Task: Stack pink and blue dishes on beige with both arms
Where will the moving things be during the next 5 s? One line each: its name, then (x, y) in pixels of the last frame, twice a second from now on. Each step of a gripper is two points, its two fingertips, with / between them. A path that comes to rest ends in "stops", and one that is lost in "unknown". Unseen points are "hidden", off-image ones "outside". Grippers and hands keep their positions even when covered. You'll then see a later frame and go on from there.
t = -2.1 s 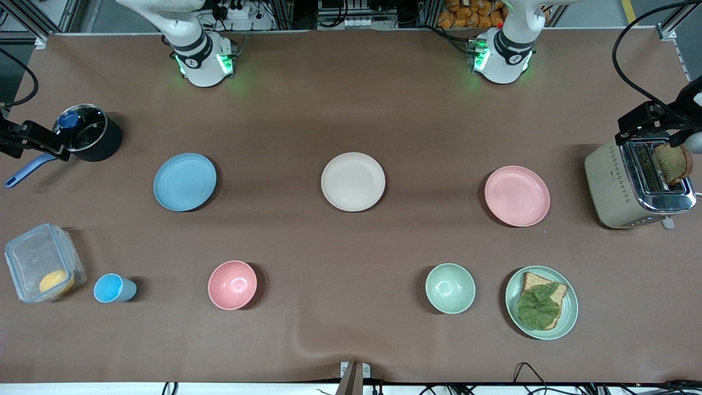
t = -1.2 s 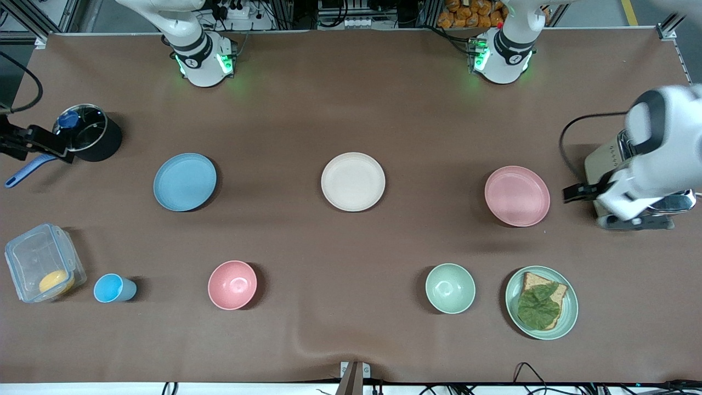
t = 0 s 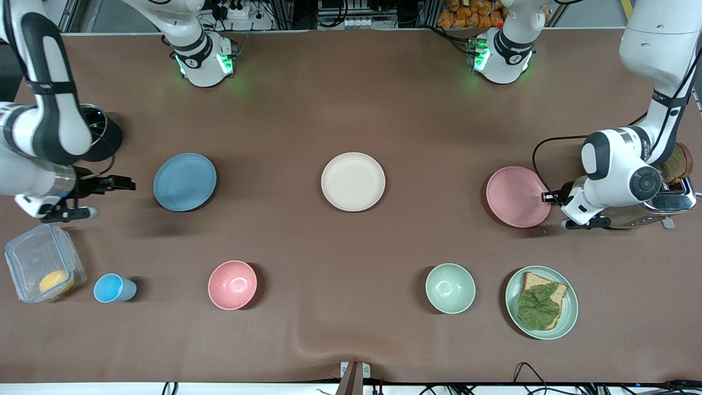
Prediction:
pink plate: (519, 196) (483, 203) (423, 192) (377, 183) (358, 182) (354, 179) (354, 178) (353, 180) (353, 180) (353, 180) hidden
blue plate: (184, 181) (184, 181) (184, 181) (189, 184) (191, 188) (187, 189) (188, 190) (194, 191) (209, 192) (251, 186) (284, 184)
robot's left gripper: (544, 200)/(550, 199) (524, 202)/(525, 202) (454, 187)/(456, 187) (403, 175)/(405, 175) (383, 175)/(384, 174) (381, 172)/(382, 172) (382, 172)/(383, 172) (381, 173)/(384, 172) (383, 184)/(404, 181) (462, 189)/(498, 183) (519, 182)/(559, 171)
robot's right gripper: (104, 191)/(133, 187) (130, 192)/(156, 186) (144, 194)/(168, 189) (160, 192)/(167, 191) (162, 190)/(163, 190) (154, 190)/(155, 190) (155, 190)/(156, 190) (161, 191)/(162, 190) (174, 190)/(175, 190) (218, 183)/(219, 183) (273, 174)/(274, 173)

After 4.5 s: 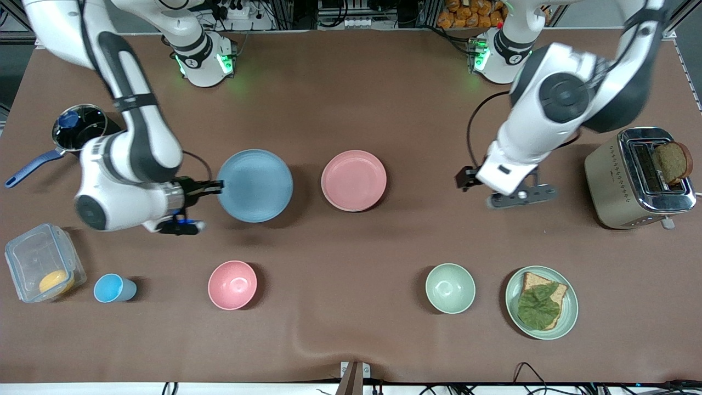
blue plate: (254, 185) (287, 184) (319, 182) (351, 180) stops
robot's left gripper: (466, 188)/(503, 182) (524, 181)/(565, 171) (589, 158)/(636, 152) (593, 150)/(639, 145) (594, 144)/(640, 140) (579, 135)/(626, 133) (580, 132)/(627, 130) (580, 127)/(627, 125) stops
robot's right gripper: (222, 182)/(223, 182) (277, 173)/(278, 173) (316, 170)/(317, 170) (320, 174)/(323, 174) (306, 182)/(328, 182) (237, 198)/(264, 200) (172, 210)/(202, 212) (85, 197)/(121, 202) (38, 170)/(78, 176) (34, 159)/(76, 165) (35, 160)/(77, 166)

